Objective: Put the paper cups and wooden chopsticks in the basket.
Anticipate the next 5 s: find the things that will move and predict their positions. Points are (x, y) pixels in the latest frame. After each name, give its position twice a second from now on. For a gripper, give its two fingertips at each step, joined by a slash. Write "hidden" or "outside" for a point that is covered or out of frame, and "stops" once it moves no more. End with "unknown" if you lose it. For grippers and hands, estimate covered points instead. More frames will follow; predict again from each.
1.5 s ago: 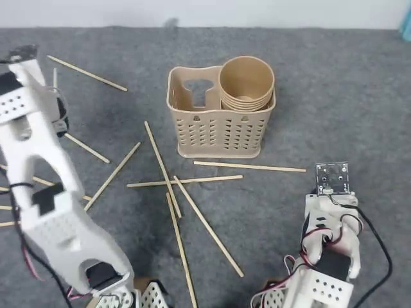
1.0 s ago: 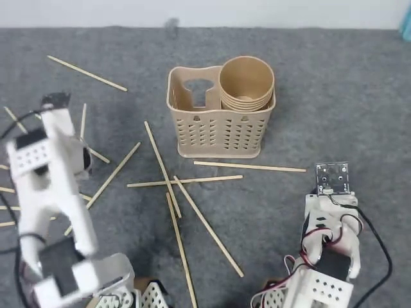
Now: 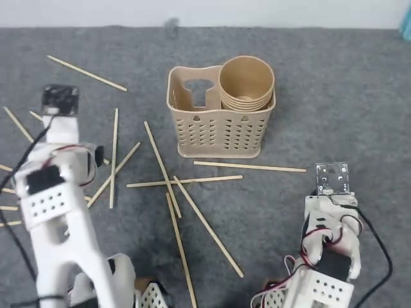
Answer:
wooden chopstick: (114, 158) (113, 158) (113, 158) (112, 158) (112, 158) (112, 158) (111, 158) (109, 158) (103, 151) (93, 128) (90, 105)
left gripper: (71, 154)/(101, 153) (83, 138)/(109, 137) (95, 123)/(116, 122) (104, 117)/(120, 116) (108, 117)/(121, 116) (109, 117)/(125, 116) (111, 117)/(127, 116) (114, 117)/(119, 117) (103, 105)/(108, 104) (89, 82)/(94, 82) (80, 45)/(86, 45)

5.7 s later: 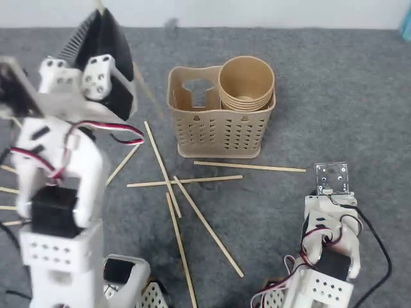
wooden chopstick: (128, 58) (145, 38) (169, 61) (179, 94) (178, 106) stops
wooden chopstick: hidden (87, 73) (87, 73) (87, 73) (87, 73) (87, 73) (87, 73) (87, 73) (85, 75) (81, 86) (77, 95)
left gripper: (98, 8)/(106, 8) (108, 4)/(116, 3) (145, 25)/(152, 24) (152, 49)/(198, 51) (98, 42)/(142, 35) (73, 41)/(104, 30) (59, 44)/(77, 31) (75, 63)/(91, 47) (91, 83)/(107, 66) (79, 92)/(93, 79) (70, 99)/(82, 90)

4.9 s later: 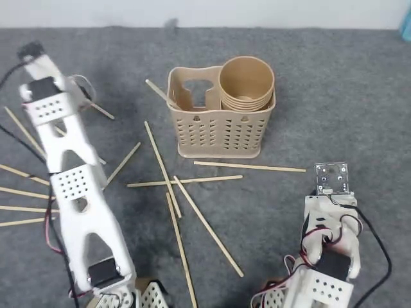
wooden chopstick: (77, 95) (77, 95) (77, 95) (72, 106) (57, 114) (44, 119) hidden (71, 166) (87, 163) (103, 157) (103, 157)
left gripper: (69, 99)/(82, 90) (70, 99)/(83, 91) (71, 99)/(83, 92) (66, 105)/(72, 100) (52, 112)/(57, 108) (41, 124)/(45, 121) (54, 152)/(59, 149) (64, 166)/(74, 162) (60, 160)/(78, 153) (59, 145)/(80, 137) (67, 117)/(84, 110)

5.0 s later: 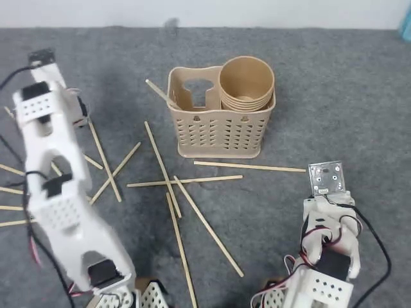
wooden chopstick: (103, 157) (104, 157) (105, 157) hidden (64, 124) (74, 106) (90, 77) (127, 52) (193, 35) (194, 52) (196, 69)
left gripper: (67, 117)/(84, 110) (79, 115)/(94, 110) (83, 119)/(94, 115) (77, 111)/(83, 109) (59, 90)/(64, 88) (53, 61)/(59, 59) (55, 26)/(64, 26) (90, 4)/(99, 4) (172, 0)/(180, 0) (174, 27)/(198, 32) (176, 55)/(215, 64)

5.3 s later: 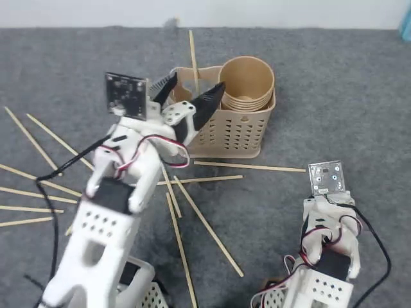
left gripper: (177, 71)/(225, 83) (117, 73)/(126, 73) (0, 109)/(0, 106) (0, 157)/(0, 151) outside outside (0, 116)/(11, 108) (12, 127)/(26, 117) (15, 129)/(22, 124) (13, 135)/(17, 131) (9, 141)/(13, 138)

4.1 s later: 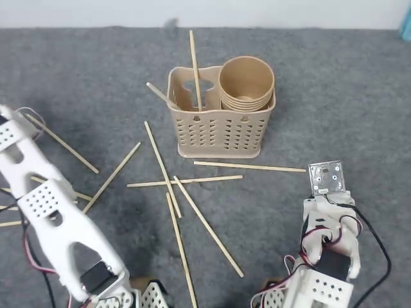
wooden chopstick: hidden hidden (37, 175) (46, 173) (54, 157) (50, 121) (47, 90) (53, 65) (110, 51) (159, 45) (172, 62)
left gripper: (16, 129)/(21, 126) (12, 136)/(17, 132) (8, 143)/(13, 139) (15, 142)/(20, 138) (28, 131)/(34, 127) (38, 113)/(44, 109) (36, 86)/(45, 82) (43, 62)/(55, 58) (99, 42)/(109, 39) (144, 27)/(152, 26) (162, 49)/(168, 48)

